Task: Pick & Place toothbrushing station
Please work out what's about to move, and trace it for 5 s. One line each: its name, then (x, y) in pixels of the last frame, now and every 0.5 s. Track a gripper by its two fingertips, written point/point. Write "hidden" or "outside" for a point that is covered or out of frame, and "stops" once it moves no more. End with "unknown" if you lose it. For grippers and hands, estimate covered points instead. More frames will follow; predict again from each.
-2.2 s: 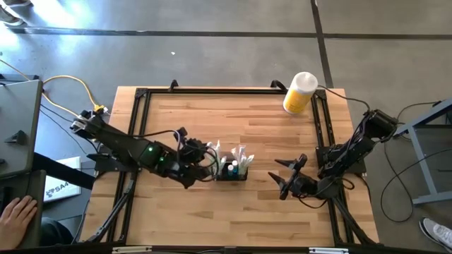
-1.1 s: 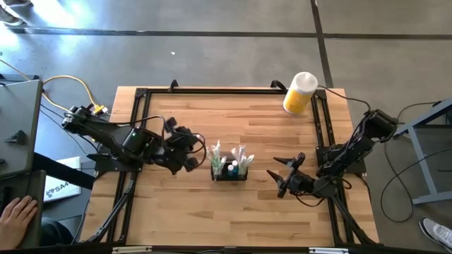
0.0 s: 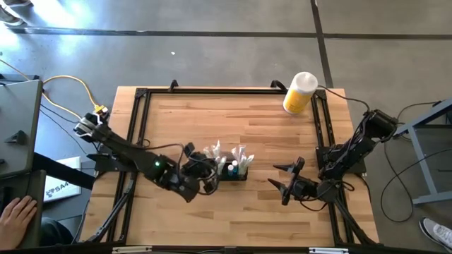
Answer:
robot's left gripper: (220, 156)/(220, 157) (220, 160)/(220, 160) (219, 157)/(219, 157) (216, 157)/(216, 157) (216, 163)/(217, 163) (219, 165)/(219, 165) (218, 164)/(221, 169) (219, 166)/(223, 173) (219, 165)/(222, 173) (223, 171)/(225, 180) (225, 176)/(226, 185)
robot's right gripper: (268, 179)/(273, 166) (268, 180)/(272, 168) (268, 180)/(272, 168) (268, 180)/(272, 168) (265, 179)/(269, 166) (264, 179)/(268, 166) (264, 179)/(268, 166) (264, 178)/(268, 166) (265, 180)/(268, 167) (268, 181)/(272, 168) (274, 188)/(277, 175)

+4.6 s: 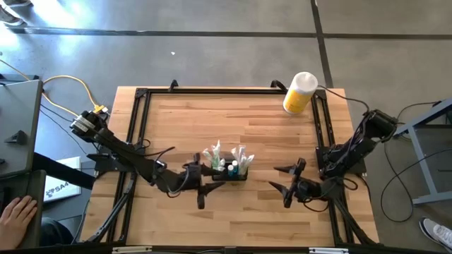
robot's left gripper: (224, 172)/(226, 181) (226, 179)/(226, 189) (226, 184)/(225, 194) (223, 186)/(223, 186) (205, 167)/(205, 167) (196, 158)/(196, 158) (190, 166)/(190, 166) (185, 166)/(185, 166) (181, 167)/(181, 167) (176, 168)/(176, 168) (176, 167)/(176, 167)
robot's right gripper: (269, 182)/(274, 169) (274, 192)/(277, 178) (276, 194)/(278, 181) (280, 182)/(280, 181) (290, 177)/(290, 176) (287, 176)/(287, 176) (289, 164)/(289, 164) (290, 163)/(290, 163) (288, 160)/(288, 160) stops

